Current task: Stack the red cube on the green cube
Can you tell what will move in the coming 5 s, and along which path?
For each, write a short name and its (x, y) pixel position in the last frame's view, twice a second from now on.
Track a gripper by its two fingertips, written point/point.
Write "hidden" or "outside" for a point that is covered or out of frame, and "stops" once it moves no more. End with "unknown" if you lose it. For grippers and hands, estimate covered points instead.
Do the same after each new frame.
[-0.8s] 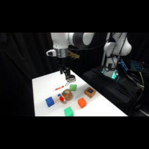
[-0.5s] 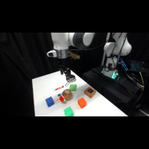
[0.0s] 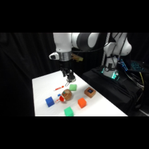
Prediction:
gripper: (65, 76)/(70, 82) (71, 82)/(78, 89) (76, 88)/(83, 95) (78, 92)/(85, 100) (81, 95)/(87, 103) (82, 96)/(88, 105) (80, 96)/(85, 105) (79, 97)/(83, 106) (77, 97)/(81, 106) (78, 100)/(81, 105) (79, 99)/(82, 104)

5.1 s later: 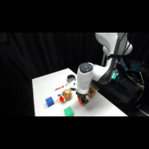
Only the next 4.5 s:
red cube: (82, 101) (80, 97) (76, 96) (71, 99) (69, 105) (68, 108) (68, 109) stops
gripper: (79, 99)/(82, 104) (77, 95)/(80, 100) (72, 94)/(76, 99) (68, 97)/(71, 102) (65, 102)/(69, 108) (64, 105)/(67, 111) (64, 106)/(67, 113) (64, 105)/(68, 115) (63, 105)/(68, 115) (62, 102)/(67, 113)

